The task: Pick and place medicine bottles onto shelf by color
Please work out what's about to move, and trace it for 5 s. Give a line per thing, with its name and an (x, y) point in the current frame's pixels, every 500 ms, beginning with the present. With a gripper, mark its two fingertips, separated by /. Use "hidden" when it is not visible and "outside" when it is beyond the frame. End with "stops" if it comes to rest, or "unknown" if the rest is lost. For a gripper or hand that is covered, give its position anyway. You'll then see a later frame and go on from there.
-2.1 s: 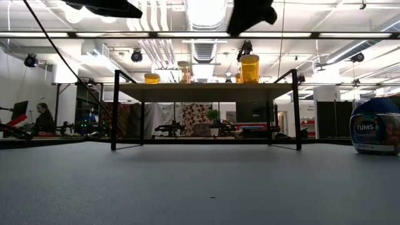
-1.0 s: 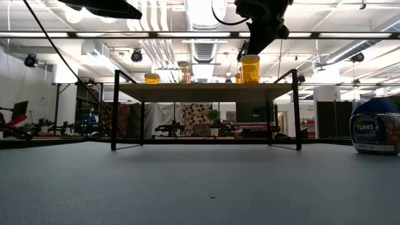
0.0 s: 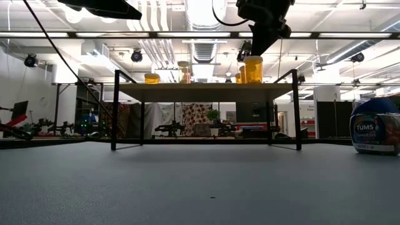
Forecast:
robot's left gripper: (139, 16)/(127, 11) (139, 16)/(127, 11) (139, 15)/(127, 9) (140, 13)/(128, 6) (144, 11)/outside (131, 20)/outside outside outside outside outside outside
robot's right gripper: (252, 62)/(252, 62) (247, 54)/(247, 54) (246, 52)/(246, 52) (237, 37)/(237, 37) (255, 14)/(255, 14) (267, 15)/(267, 15) (268, 17)/(268, 17) stops

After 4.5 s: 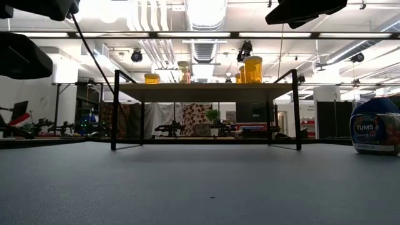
small clear pill bottle: hidden hidden hidden (136, 11) (147, 38) (158, 66) (160, 75) stops
robot's left gripper: outside outside (27, 44)/(8, 29) (145, 1)/outside (163, 35)/(160, 34) (159, 62)/(157, 61) (158, 76)/(156, 76) (159, 76)/(156, 76) (157, 66)/(153, 66) (162, 36)/(159, 34) outside
robot's right gripper: (268, 20)/(268, 20) (268, 20)/(268, 20) (274, 30)/(274, 30) (276, 32)/(276, 32) (275, 30)/(275, 30) (270, 15)/(270, 15) (270, 15)/(270, 15) (270, 16)/(270, 16) (270, 15)/(270, 15) (269, 14)/(269, 14) (257, 9)/(257, 9)

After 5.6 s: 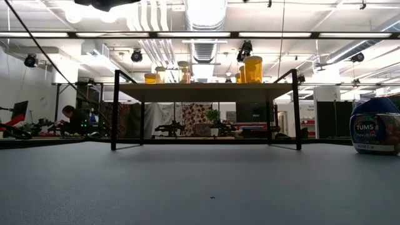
robot's right gripper: outside (174, 17)/(174, 17) (160, 40)/(160, 40) (182, 63)/(182, 63) (173, 55)/(173, 55) (177, 60)/(177, 60) (179, 61)/(179, 61) (180, 61)/(180, 61) (180, 63)/(180, 63) (181, 60)/(181, 60) (183, 61)/(183, 61)

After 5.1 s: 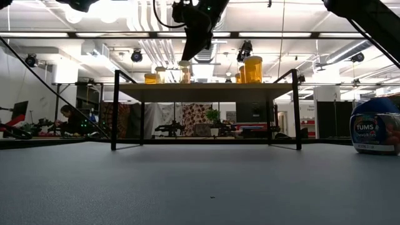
robot's right gripper: (183, 62)/(183, 62) (183, 64)/(183, 64) (183, 64)/(183, 64) (183, 64)/(183, 64) (180, 59)/(180, 59) (186, 69)/(186, 69) (184, 72)/(184, 72) (183, 71)/(183, 71) (182, 70)/(182, 70) (165, 54)/(165, 54) (157, 57)/(157, 57)

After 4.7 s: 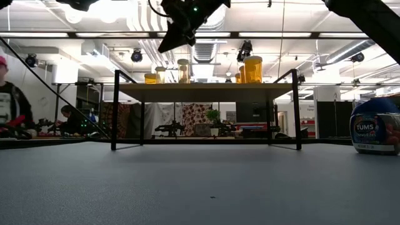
small clear pill bottle: (160, 76) (160, 76) (163, 77) (170, 79) (177, 79) (182, 79) stops
robot's right gripper: (159, 51)/(159, 51) (156, 62)/(156, 62) (160, 68)/(160, 68) (167, 71)/(167, 71) (172, 72)/(172, 72) (179, 73)/(179, 73) (182, 71)/(182, 71) (183, 64)/(183, 64) (198, 72)/(198, 72) (192, 74)/(192, 74) (192, 74)/(192, 74)

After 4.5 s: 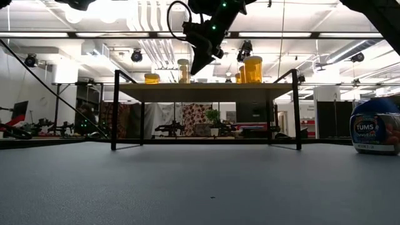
robot's left gripper: outside outside outside outside outside outside outside (142, 7)/outside (163, 12)/outside (168, 28)/(167, 16) (173, 47)/(175, 41)
robot's right gripper: (192, 74)/(192, 74) (192, 74)/(192, 74) (205, 73)/(205, 73) (197, 71)/(197, 71) (188, 74)/(188, 74) (181, 70)/(181, 70) (182, 66)/(182, 66) (191, 60)/(191, 60) (202, 48)/(202, 48) (205, 51)/(205, 51) (215, 45)/(215, 45)

